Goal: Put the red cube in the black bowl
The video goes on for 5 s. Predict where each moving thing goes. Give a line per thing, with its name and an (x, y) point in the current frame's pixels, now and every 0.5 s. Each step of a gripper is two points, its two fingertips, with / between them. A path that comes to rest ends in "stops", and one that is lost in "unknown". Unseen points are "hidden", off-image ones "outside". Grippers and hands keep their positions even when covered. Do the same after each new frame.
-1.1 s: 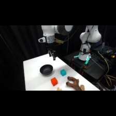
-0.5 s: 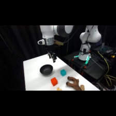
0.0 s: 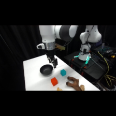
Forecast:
red cube: (54, 82) (54, 82) (54, 82) (54, 82) (54, 81) (54, 81) (54, 78) (50, 69) (48, 66) (46, 65) (44, 64)
gripper: (51, 63)/(55, 68) (51, 70)/(56, 76) (51, 75)/(55, 81) (51, 77)/(55, 83) (53, 78)/(56, 84) (54, 80)/(56, 84) (55, 77)/(57, 80) (51, 67)/(53, 70) (46, 60)/(47, 62) (45, 60)/(46, 62) (45, 63)/(45, 66)

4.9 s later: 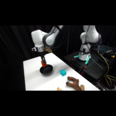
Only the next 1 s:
red cube: (44, 64) (44, 66) (47, 70)
gripper: (45, 63)/(46, 65) (45, 65)/(46, 67) (46, 65)/(47, 69)

